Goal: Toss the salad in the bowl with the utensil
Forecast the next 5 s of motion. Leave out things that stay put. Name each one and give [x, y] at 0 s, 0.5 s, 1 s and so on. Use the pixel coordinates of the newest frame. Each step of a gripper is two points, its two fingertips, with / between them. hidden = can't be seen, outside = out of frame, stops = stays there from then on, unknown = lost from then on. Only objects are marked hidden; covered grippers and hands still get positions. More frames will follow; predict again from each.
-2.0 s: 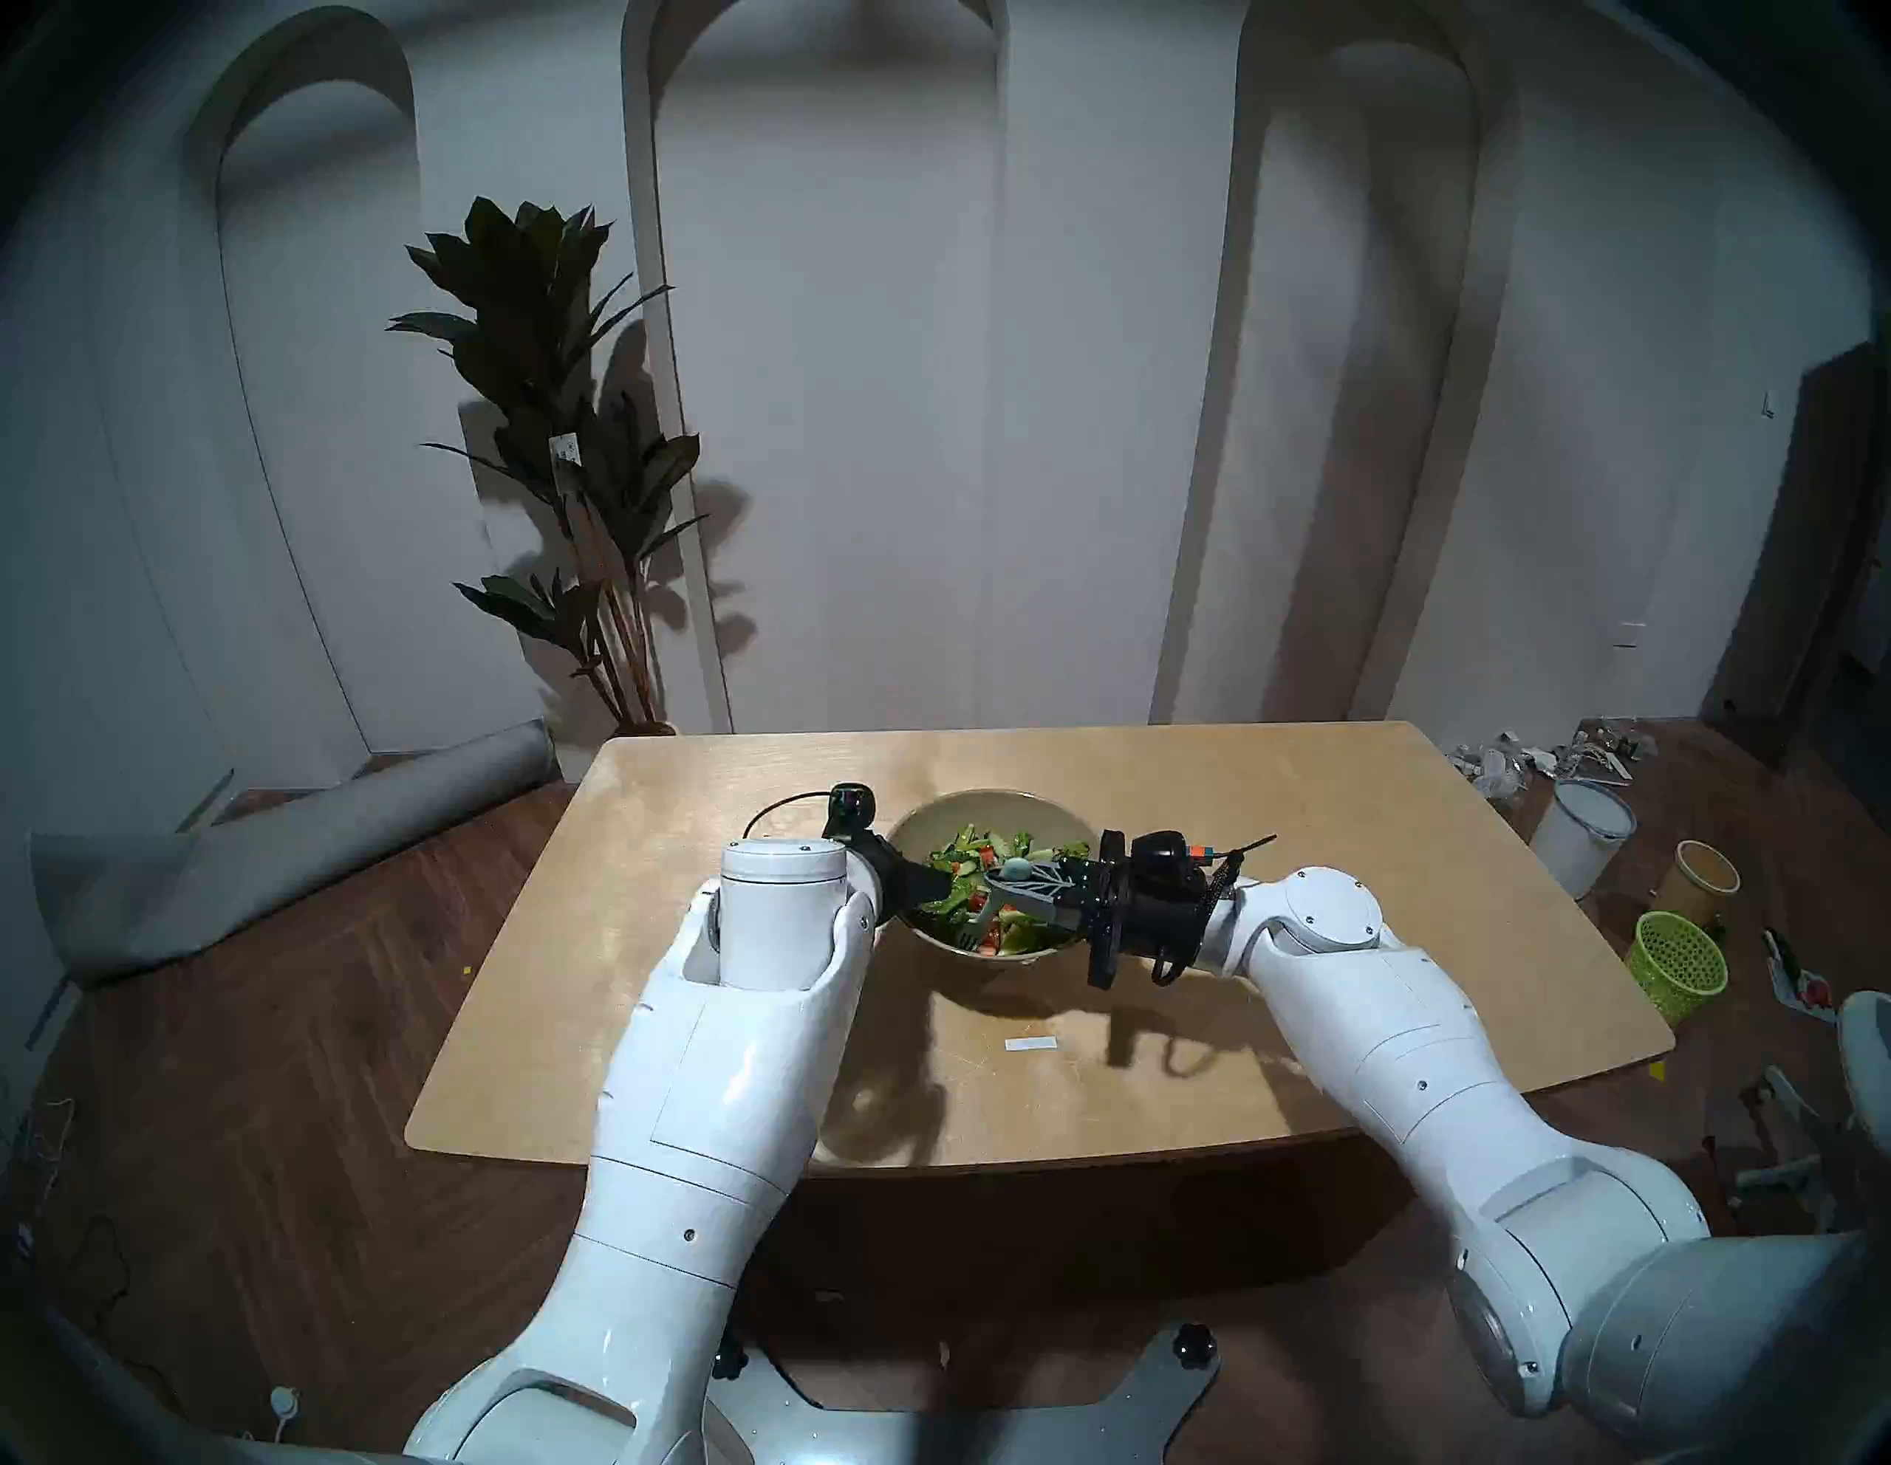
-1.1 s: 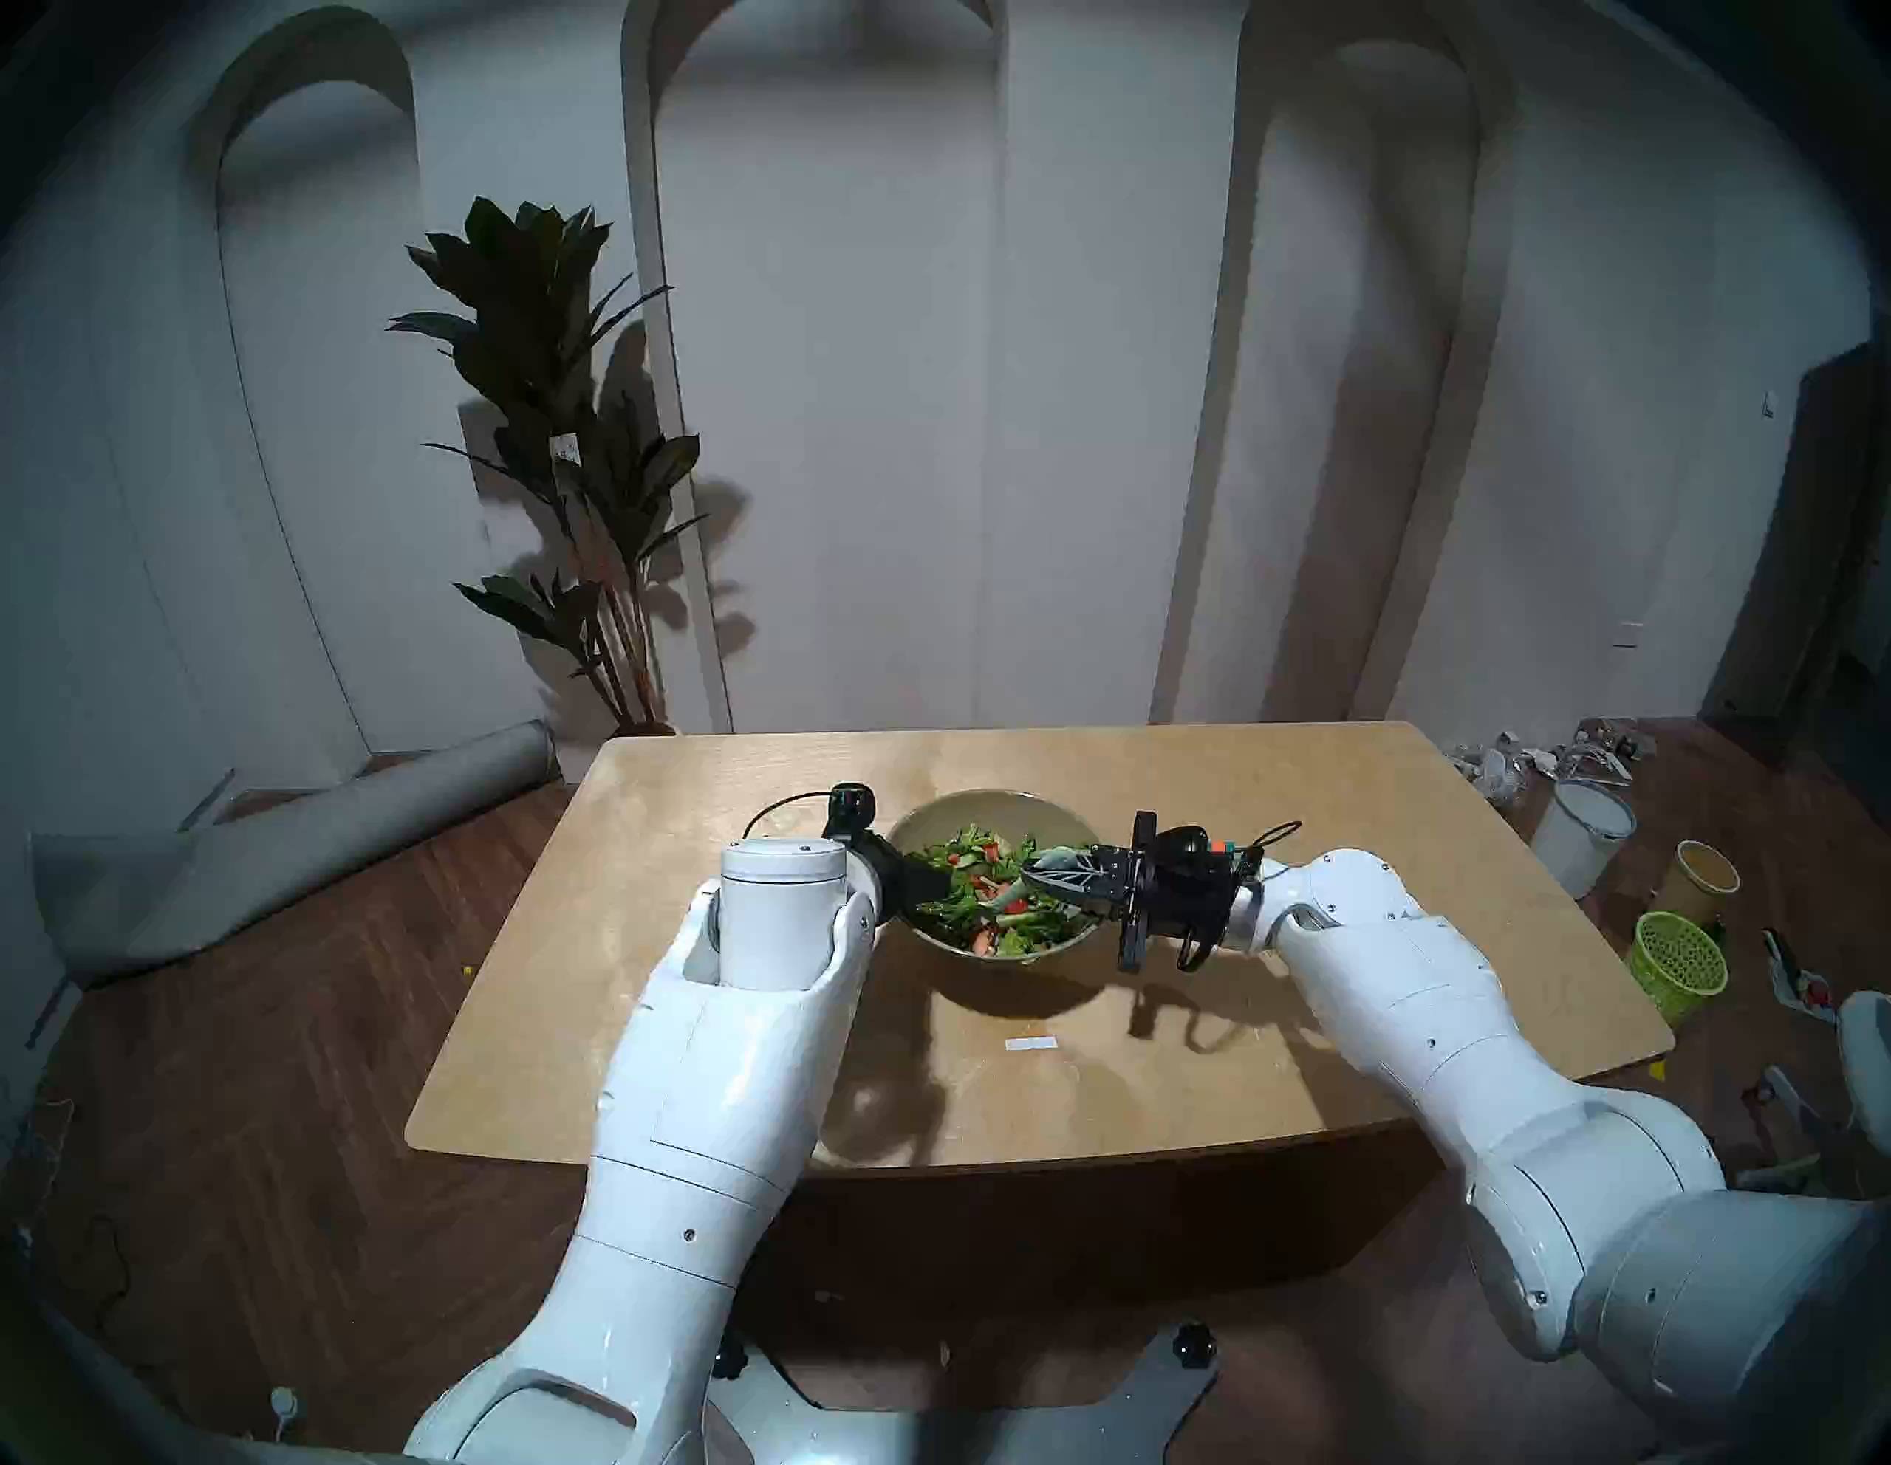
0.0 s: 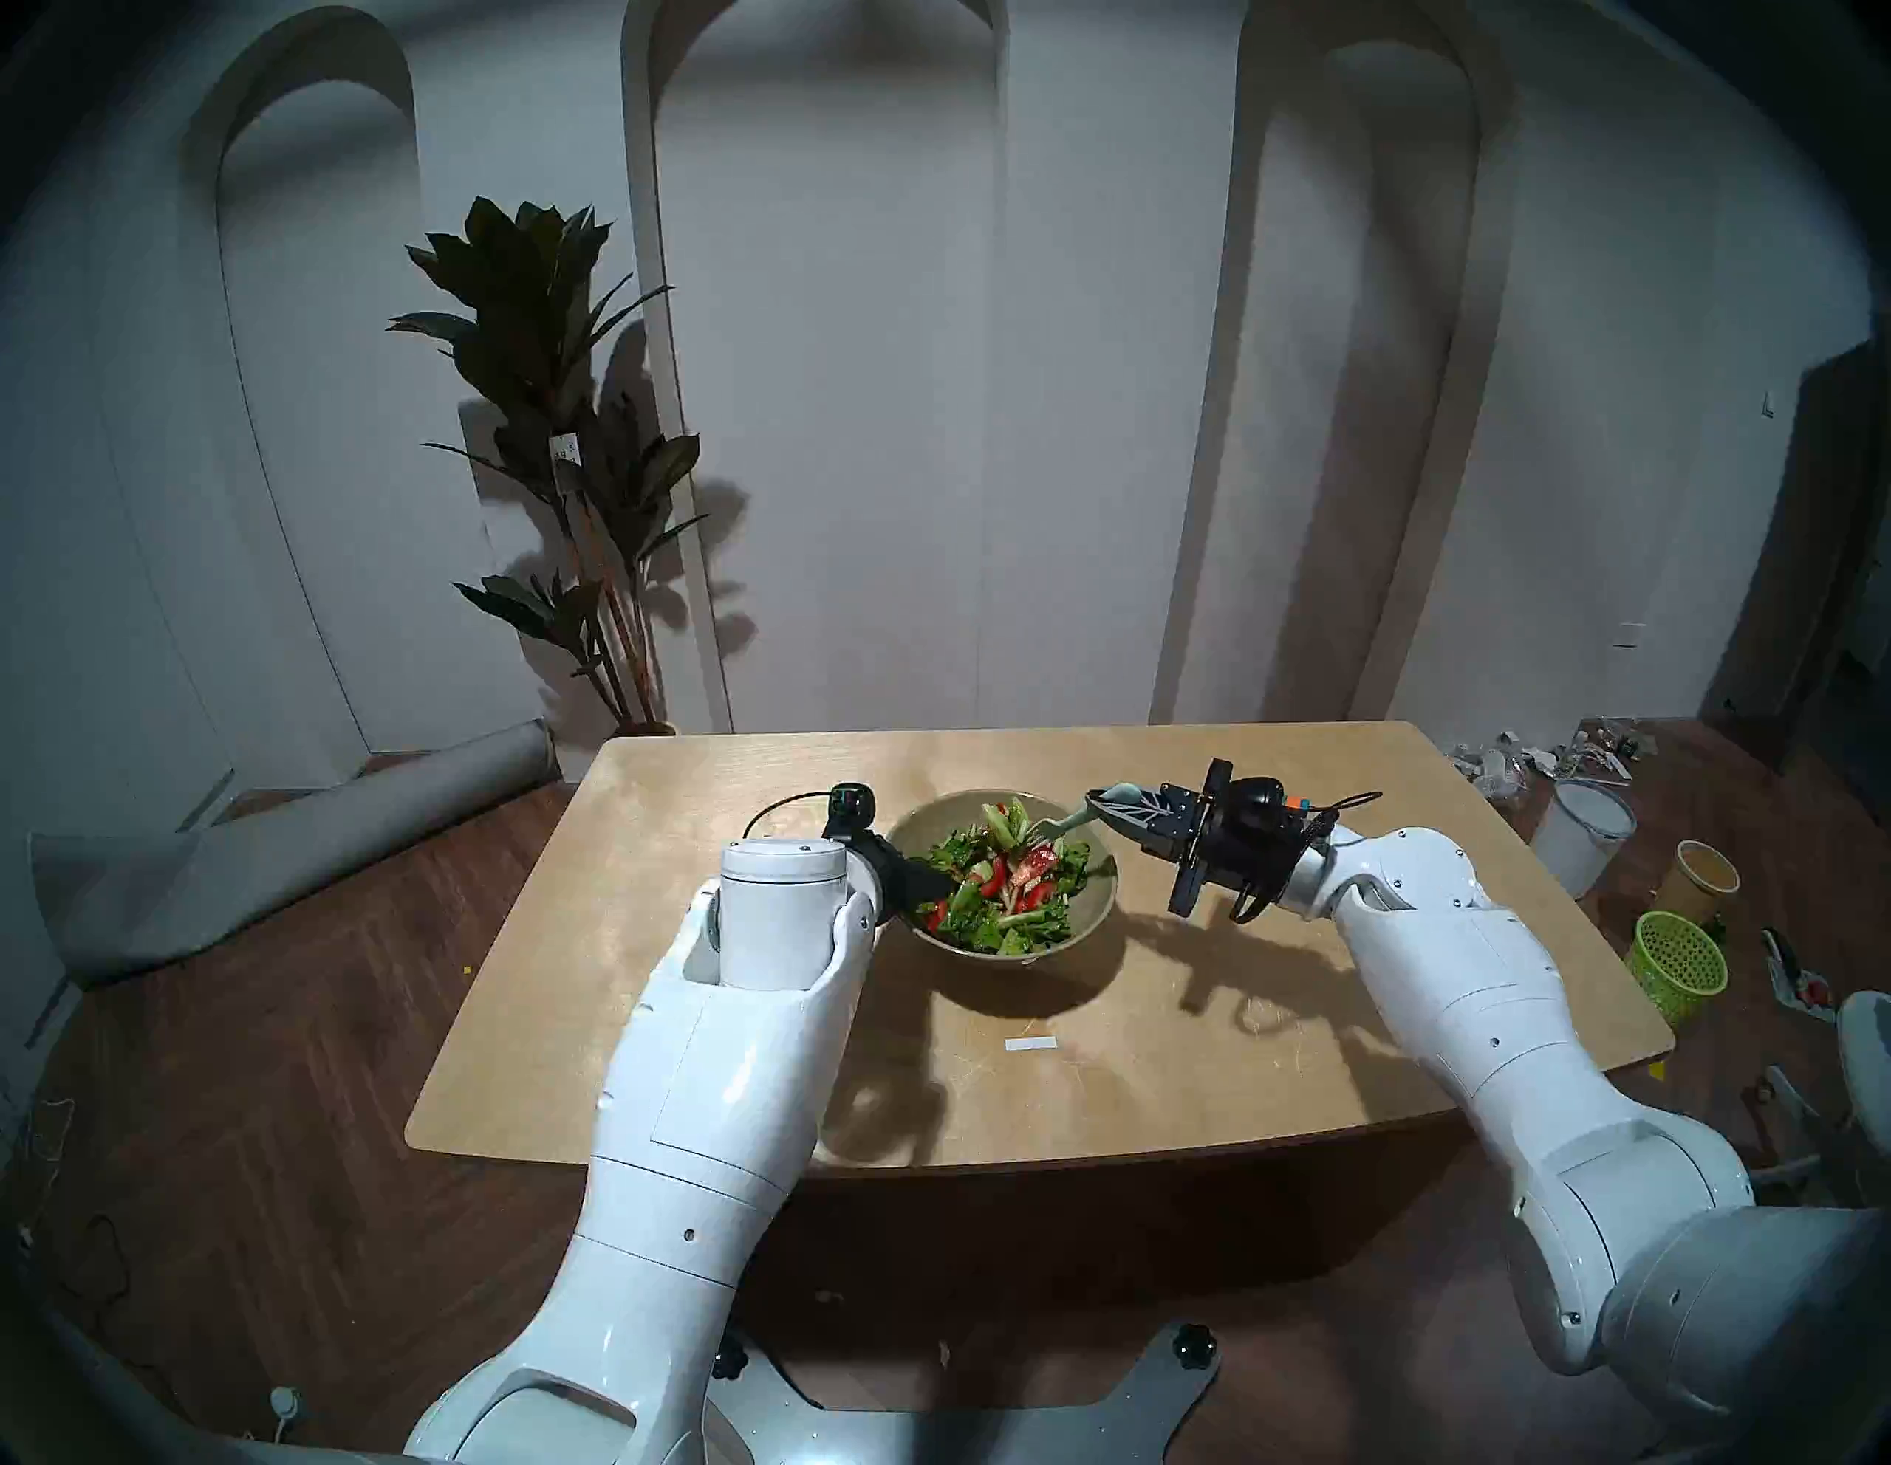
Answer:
mint green fork: [1075, 818] [1067, 819] [1058, 820] [1049, 821] [1064, 814] [1079, 808] [1061, 818] [1033, 828] [1007, 818] [1029, 817] [1075, 831]
robot's right gripper: [1086, 800]/[1085, 802] [1102, 769]/[1101, 771] [1081, 795]/[1080, 797] [1031, 808]/[1031, 810] [1007, 814]/[1006, 815] [1080, 785]/[1079, 786] [1079, 796]/[1078, 798] [1019, 806]/[1018, 808] [990, 784]/[990, 785] [1030, 772]/[1029, 773] [1083, 783]/[1083, 784]

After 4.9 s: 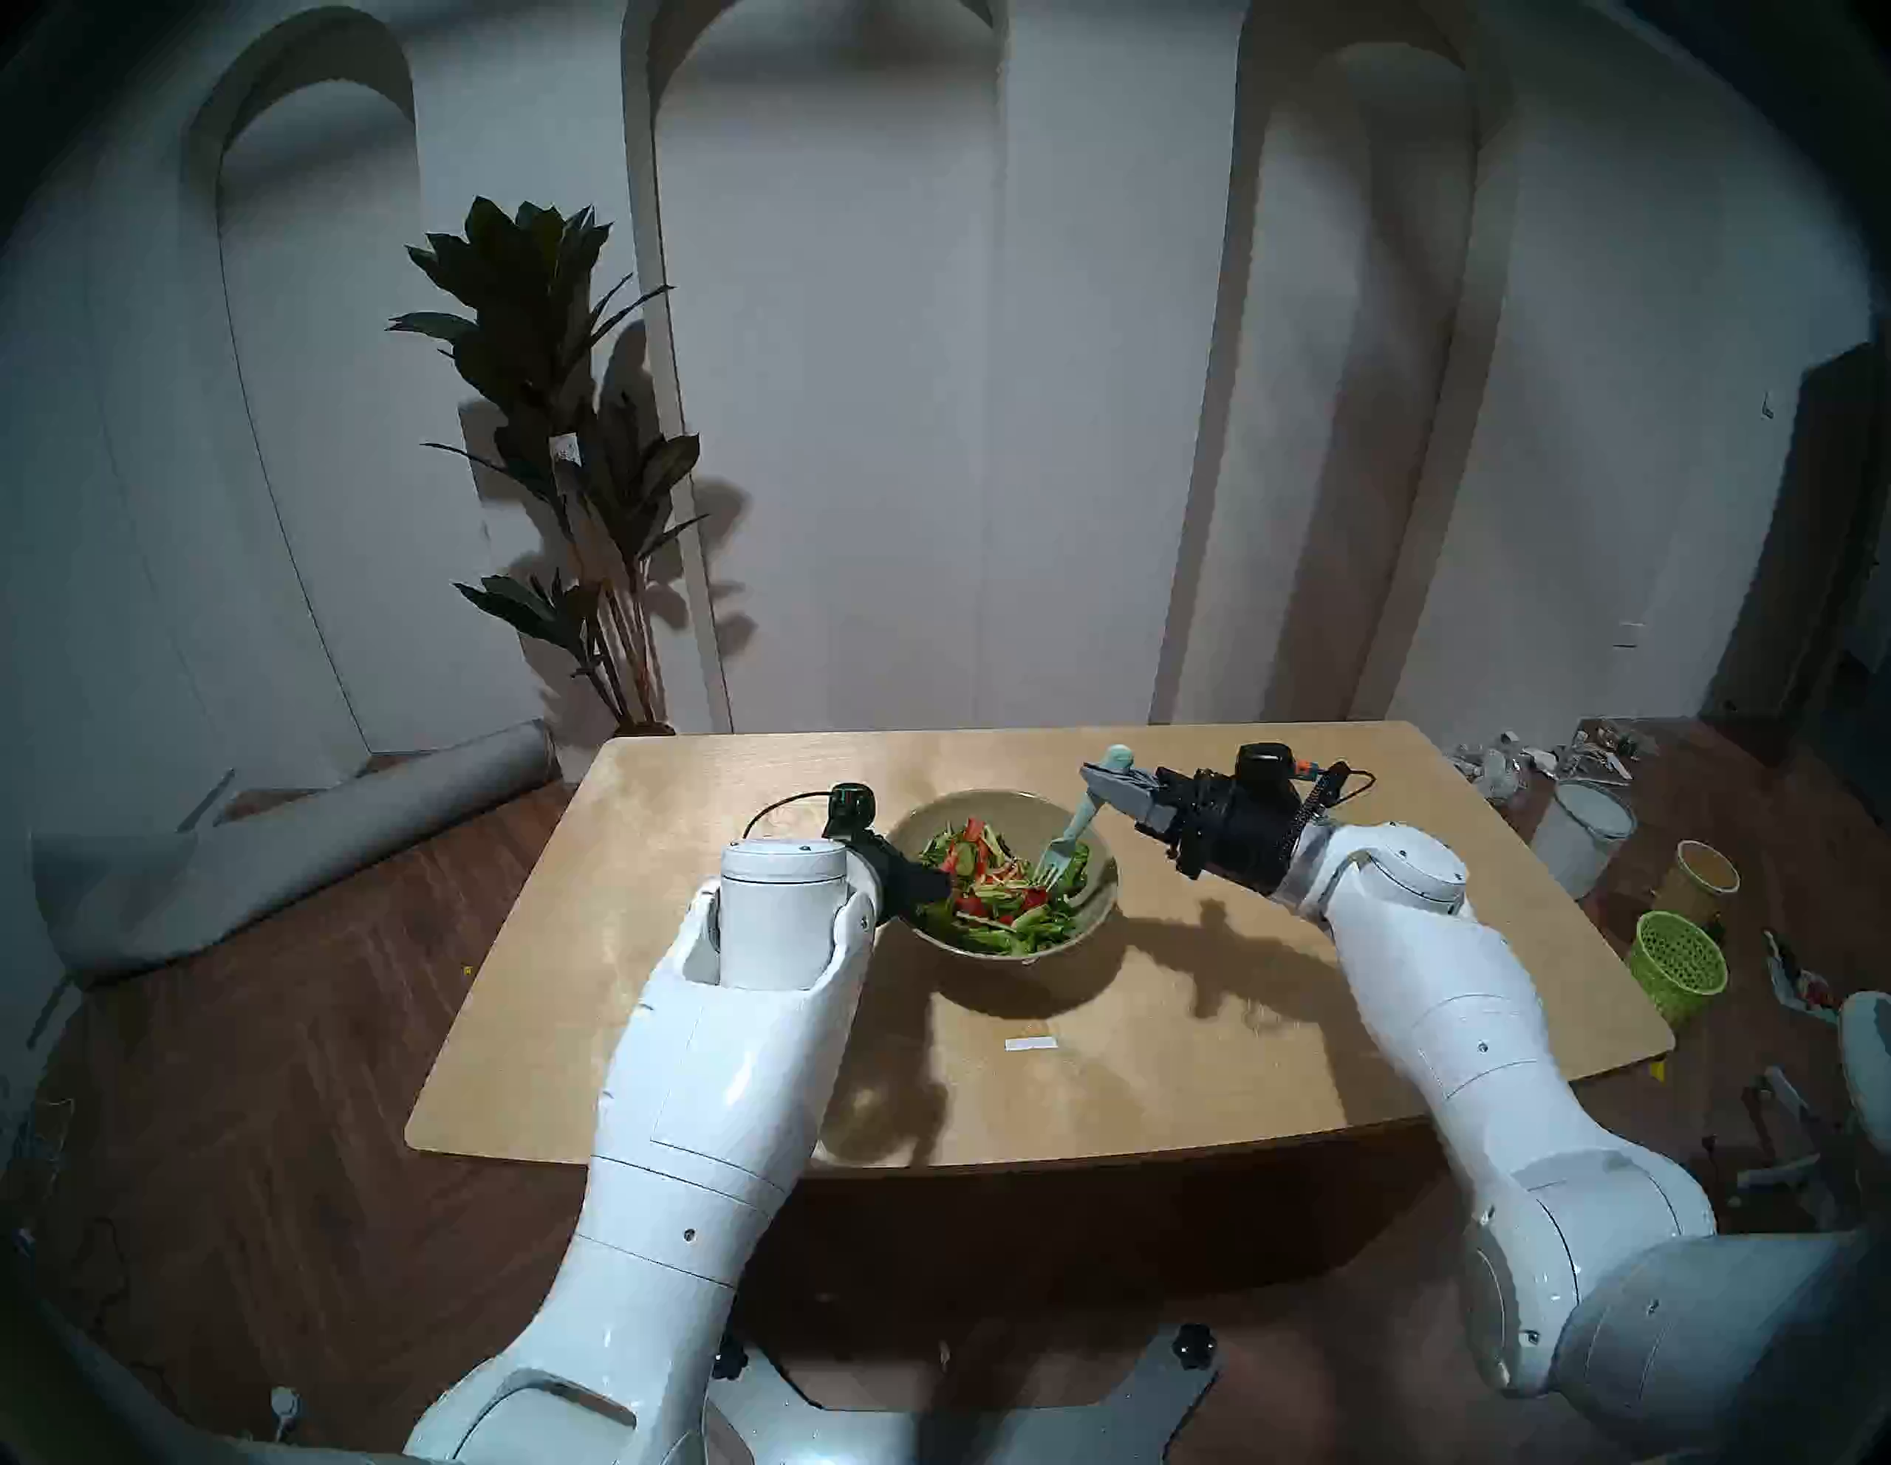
mint green fork: [1078, 824] [1061, 861] [1040, 880] [1082, 838] [1064, 834] [1031, 838] [1008, 841] [1027, 839] [1046, 837] [1063, 839] [1075, 836]
robot's right gripper: [1080, 778]/[1080, 779] [1052, 825]/[1051, 826] [1031, 835]/[1030, 836] [1078, 795]/[1077, 797] [1085, 778]/[1084, 779] [1019, 804]/[1018, 805] [977, 797]/[976, 798] [1009, 783]/[1008, 784] [1077, 744]/[1076, 745] [1050, 804]/[1049, 805] [1076, 774]/[1074, 775]

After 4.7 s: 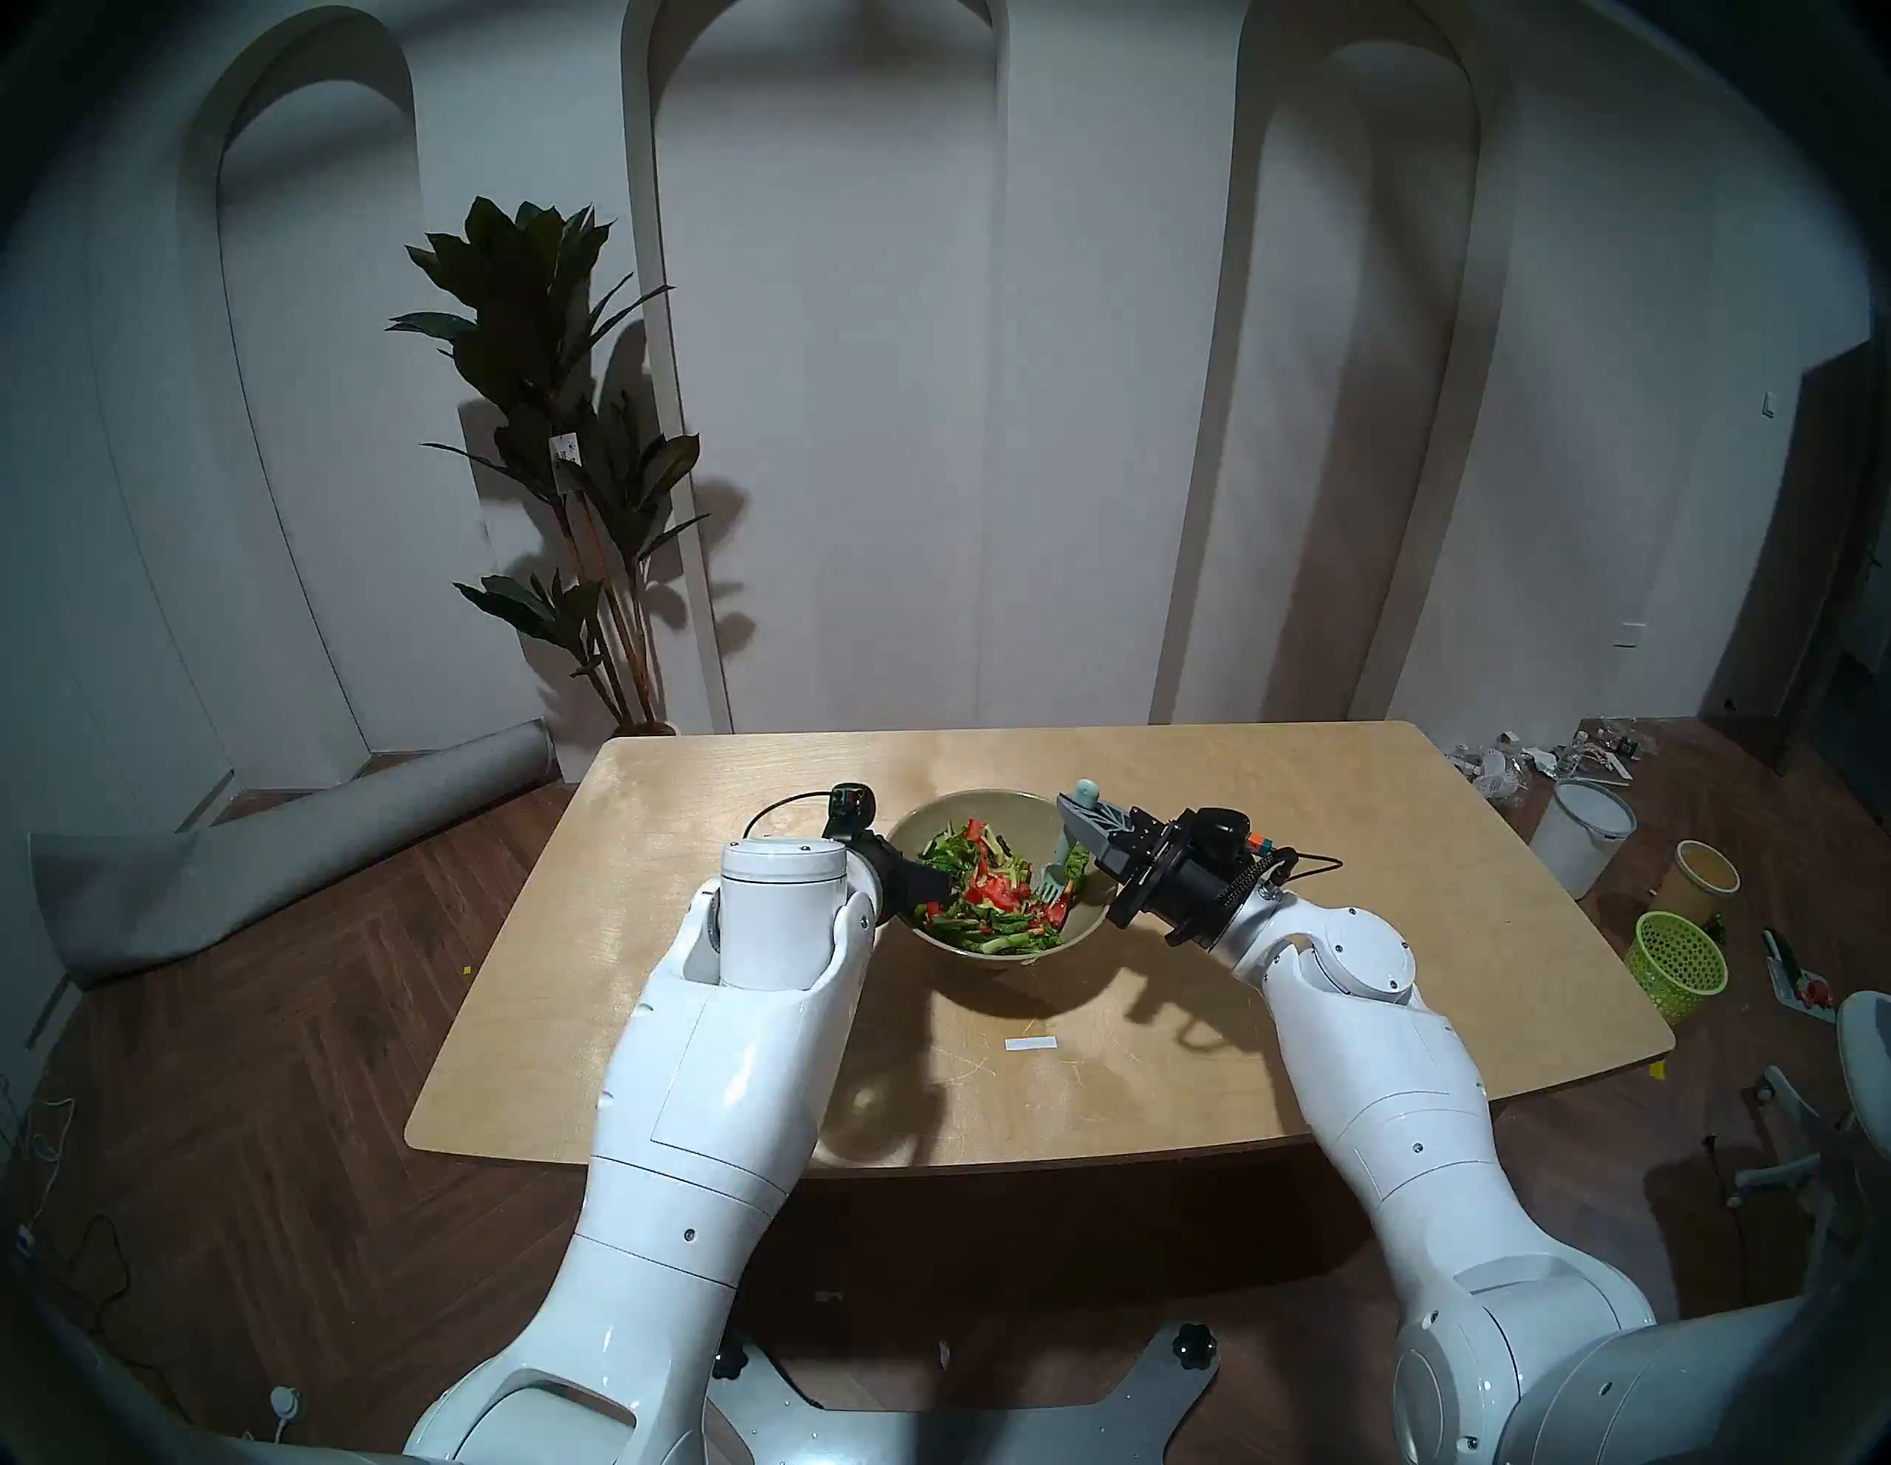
mint green fork: [1067, 845] [1080, 832] [1092, 819] [1105, 814] [1117, 810] [1122, 807] [1121, 806] [1116, 806] [1105, 817] [1099, 824] [1097, 832]
robot's left gripper: [895, 862]/[897, 863] [895, 862]/[897, 863] [895, 862]/[897, 863] [895, 862]/[897, 863] [898, 863]/[901, 863] [890, 870]/[928, 874] [873, 854]/[950, 863] [846, 827]/[925, 833] [798, 767]/[879, 759] [743, 742]/[822, 721] [746, 740]/[824, 718]
robot's right gripper: [1057, 803]/[1055, 805] [1083, 767]/[1081, 768] [1099, 769]/[1097, 770] [1121, 767]/[1120, 767] [1144, 762]/[1142, 761] [1146, 757]/[1145, 757] [1146, 756]/[1145, 756] [1140, 757]/[1139, 757] [1131, 771]/[1130, 771] [1127, 766]/[1125, 766] [1121, 793]/[1120, 792]

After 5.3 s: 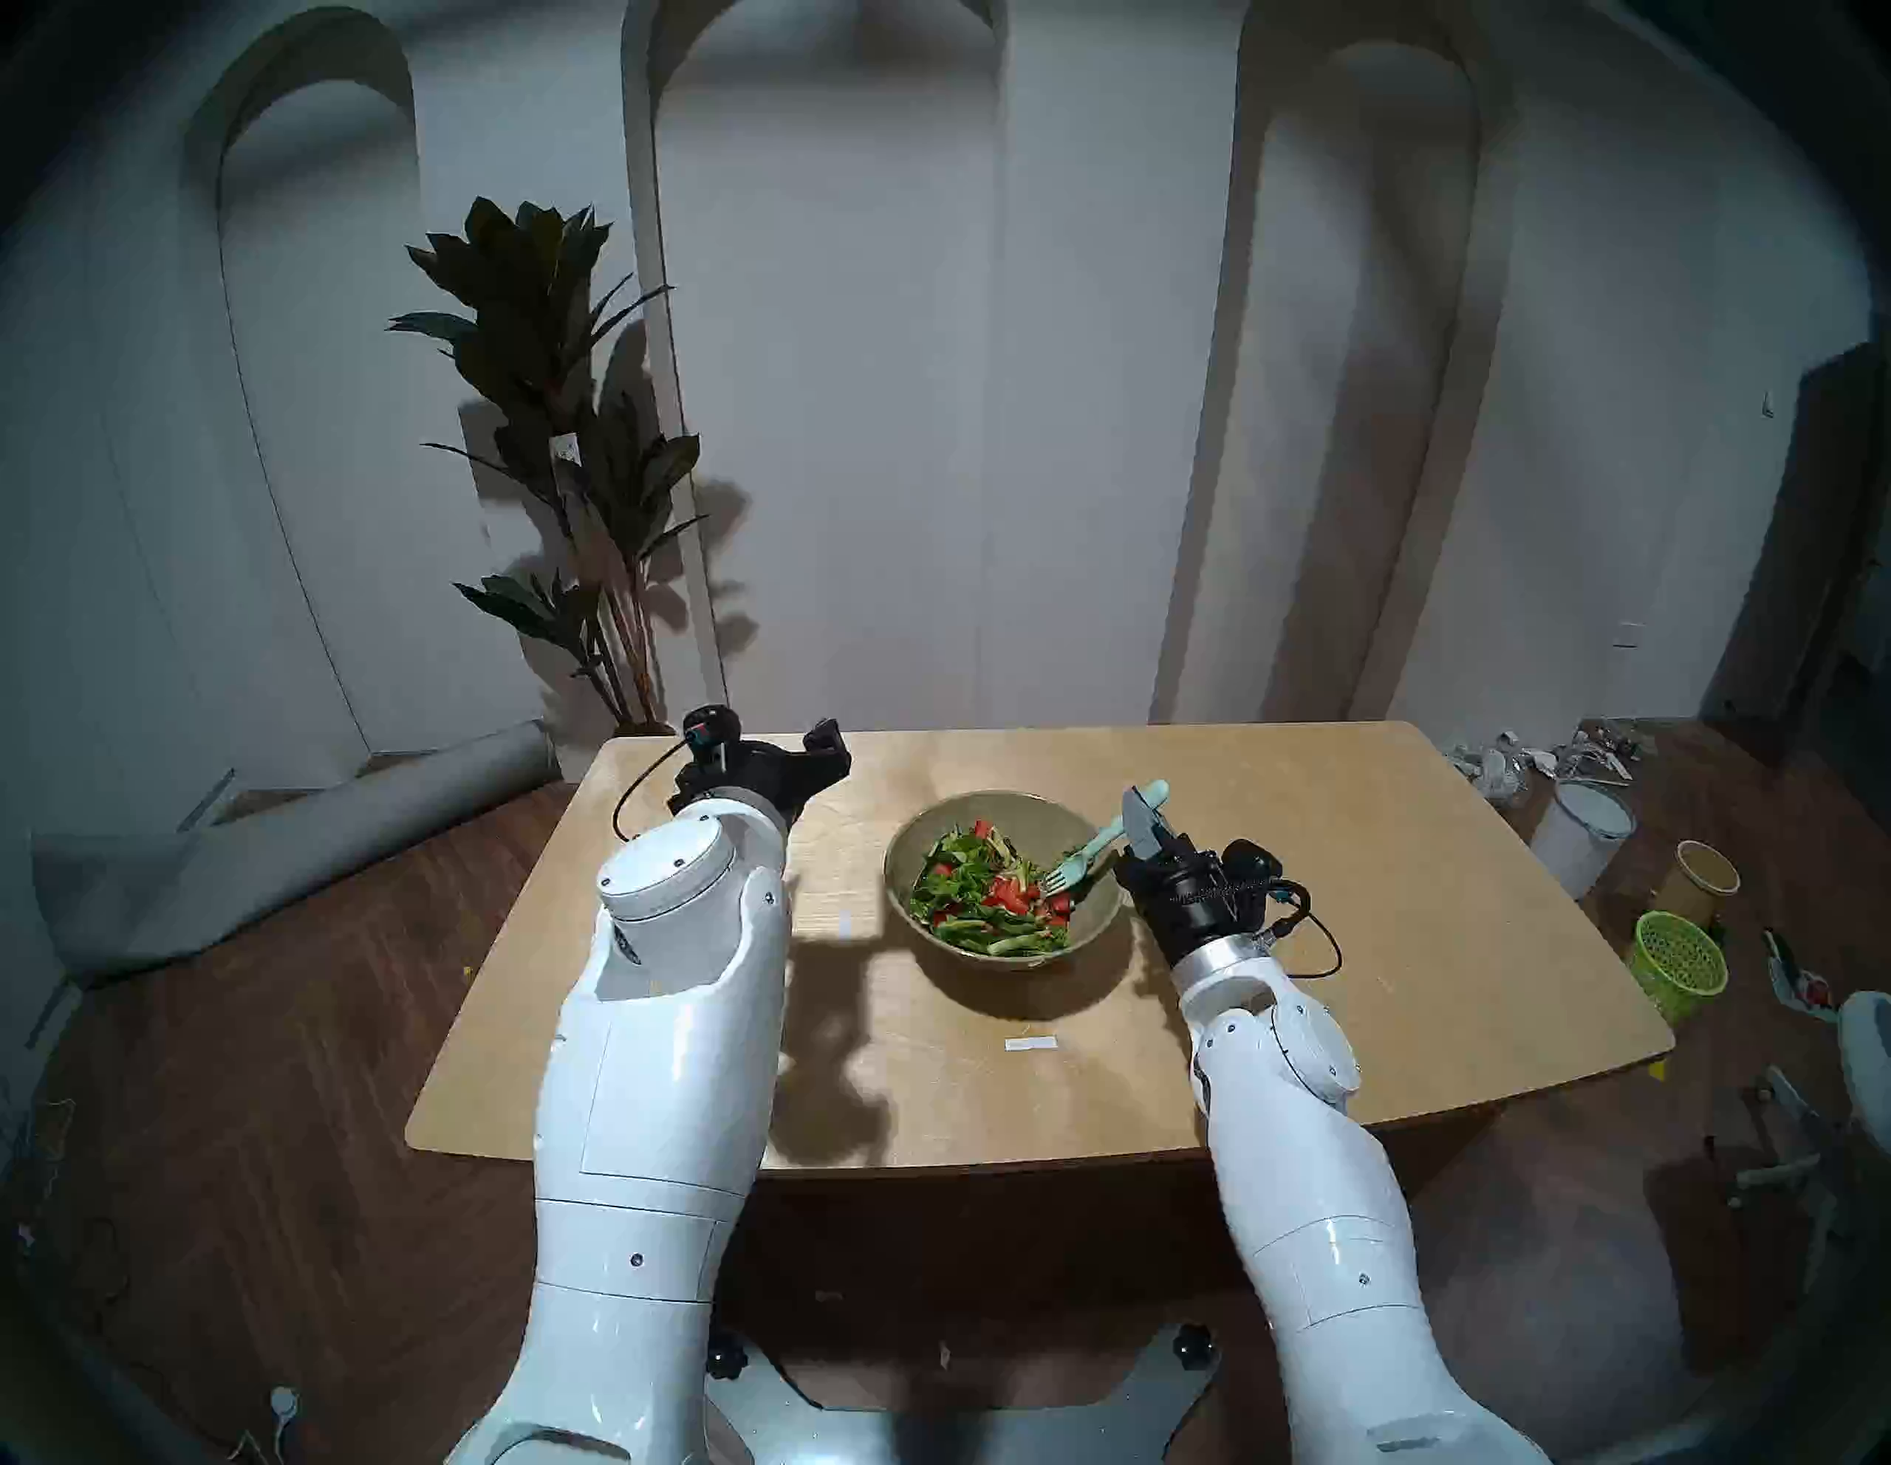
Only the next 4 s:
mint green fork: [1099, 842] [1096, 848] [1086, 850] [1094, 858] [1094, 873] [1090, 887] stops
robot's left gripper: [747, 740]/[825, 718] [751, 740]/[829, 718] [749, 740]/[827, 717] [744, 743]/[821, 719] [750, 742]/[827, 717] [761, 734]/[838, 709] [754, 710]/[836, 696] [742, 671]/[830, 674] [711, 654]/[797, 658]
robot's right gripper: [1125, 797]/[1124, 796] [1120, 805]/[1118, 805] [1112, 805]/[1110, 805] [1130, 812]/[1087, 801] [1183, 770]/[1128, 751] [1245, 670]/[1184, 650] [1249, 685]/[1176, 668] [1267, 709]/[1196, 687] [1280, 709]/[1208, 694]

